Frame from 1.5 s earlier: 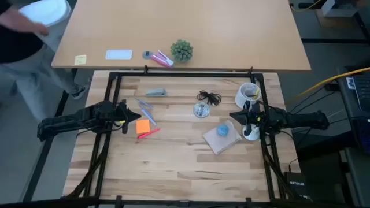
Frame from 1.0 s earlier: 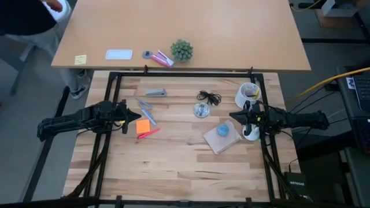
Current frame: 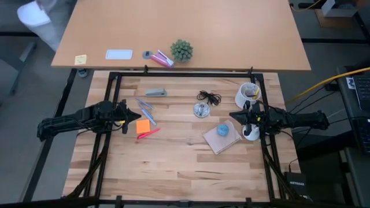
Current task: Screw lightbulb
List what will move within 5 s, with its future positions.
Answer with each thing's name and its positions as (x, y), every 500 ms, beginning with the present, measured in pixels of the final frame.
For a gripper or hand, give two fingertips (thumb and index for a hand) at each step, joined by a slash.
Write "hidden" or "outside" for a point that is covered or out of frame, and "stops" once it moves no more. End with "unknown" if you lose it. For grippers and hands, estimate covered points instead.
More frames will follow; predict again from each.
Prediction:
robot's right gripper: (230, 114)/(230, 114) (233, 107)/(233, 107) (242, 99)/(242, 98) (244, 103)/(246, 93) (244, 127)/(244, 118) (239, 132)/(240, 123) (254, 129)/(257, 120) (255, 129)/(258, 121) (254, 130)/(257, 123) stops

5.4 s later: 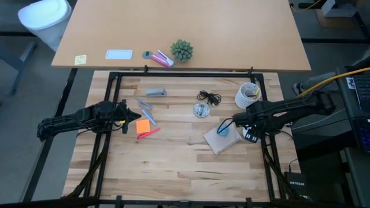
white lightbulb: (251, 132) (250, 132) (246, 134) (236, 132) (228, 122) (224, 118) stops
grey spiral notebook: (223, 138) (223, 138) (221, 138) (213, 139) (210, 139) stops
round blue container: (223, 130) (223, 130) (222, 130) (216, 132) (212, 133) stops
small red box: hidden hidden hidden hidden hidden hidden hidden hidden hidden (323, 15) (280, 7)
human hand: outside outside outside outside outside outside outside outside outside (329, 10)/(326, 14) (325, 27)/(322, 31)
robot's right gripper: (255, 134)/(259, 127) (256, 133)/(258, 129) (253, 133)/(255, 129) (240, 130)/(242, 126) (226, 118)/(228, 114) (223, 116)/(226, 113) (208, 115)/(210, 111) (205, 114)/(207, 110) (205, 123)/(205, 118) (223, 123)/(223, 119) (231, 115)/(233, 111)

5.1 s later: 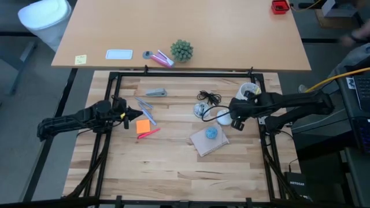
white lightbulb: (224, 117) (224, 117) (223, 117) (215, 114) (213, 116) (215, 117) (213, 115) (213, 110) (211, 104) stops
bundled black power cord: (209, 98) (209, 98) (209, 98) (209, 98) (209, 98) (209, 98) (209, 98) (208, 97) (204, 93) stops
human hand: (343, 38)/(341, 43) (362, 46)/(360, 51) outside outside outside outside outside outside outside outside outside
robot's left gripper: (143, 113)/(143, 113) (143, 113)/(143, 113) (143, 113)/(143, 113) (144, 113)/(144, 113) (144, 114)/(144, 114) (150, 115)/(150, 116) (155, 117)/(155, 117) stops
robot's right gripper: (235, 113)/(237, 109) (231, 112)/(233, 108) (213, 116)/(215, 113) (207, 123)/(209, 119) (204, 129)/(206, 125) (211, 137)/(213, 134) (214, 126)/(218, 124) (215, 114)/(219, 114) (211, 102)/(214, 103) (209, 106)/(213, 106) (208, 106)/(216, 107)

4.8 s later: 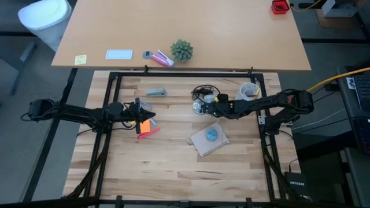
white lightbulb: (209, 102) (210, 100) (210, 98) (208, 99) (199, 105) (198, 102) (195, 95) (184, 100) (177, 102) (184, 96) (192, 88)
round white bulb socket: (200, 107) (202, 103) (203, 101) (201, 103) (192, 114) stops
bundled black power cord: (203, 92) (208, 90) (212, 88) (209, 90) (194, 98) stops
robot's left gripper: (156, 115)/(156, 115) (156, 115)/(156, 115) (156, 116)/(156, 116) (156, 116)/(156, 116) (156, 116)/(156, 116) (156, 116)/(156, 116) (156, 116)/(156, 116) (156, 115)/(156, 115) (158, 117)/(158, 117) (173, 124)/(173, 124) (177, 124)/(177, 124)
robot's right gripper: (209, 106)/(215, 107) (206, 106)/(214, 108) (209, 102)/(215, 103) (207, 105)/(211, 105) (198, 113)/(203, 112) (196, 107)/(201, 106) (194, 100)/(198, 97) (183, 106)/(185, 101) (176, 108)/(178, 102) (181, 106)/(183, 100) (192, 96)/(195, 90)

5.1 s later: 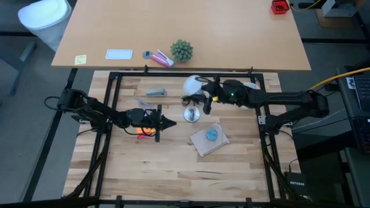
white lightbulb: (194, 86) (189, 93) (185, 101) (185, 103) (187, 104) (189, 103) (188, 103) (185, 101) stops
robot's left gripper: (177, 124)/(177, 124) (177, 120)/(177, 120) (176, 111)/(176, 111) (180, 107)/(180, 107) (186, 111)/(186, 111) (190, 111)/(190, 111) (190, 110)/(190, 110) (188, 109)/(188, 109) (181, 109)/(181, 109) (176, 105)/(176, 105) (177, 99)/(177, 99)
robot's right gripper: (194, 93)/(196, 87) (185, 106)/(186, 101) (183, 113)/(184, 108) (184, 111)/(185, 106) (188, 112)/(190, 107) (189, 110)/(191, 105) (188, 111)/(190, 106) (183, 109)/(185, 104) stops

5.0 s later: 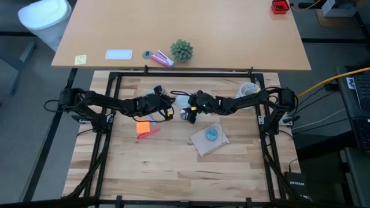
white lightbulb: (184, 101) (184, 102) (184, 102) (184, 102) (184, 102) (184, 102) (184, 102) (177, 102) (170, 102) (165, 102) (164, 102)
robot's left gripper: (177, 99)/(177, 99) (178, 101)/(178, 101) (179, 102)/(179, 102) (179, 102)/(179, 102) (177, 105)/(177, 105) (176, 105)/(176, 106) (176, 106)/(176, 106) (173, 107)/(173, 108) (174, 107)/(174, 107) (169, 109)/(169, 110) (167, 97)/(167, 97)
robot's right gripper: (183, 109)/(185, 104) (183, 109)/(186, 104) (184, 111)/(187, 104) (184, 112)/(187, 106) (185, 113)/(188, 106) (186, 114)/(189, 107) (189, 112)/(193, 106) (194, 111)/(198, 104) stops

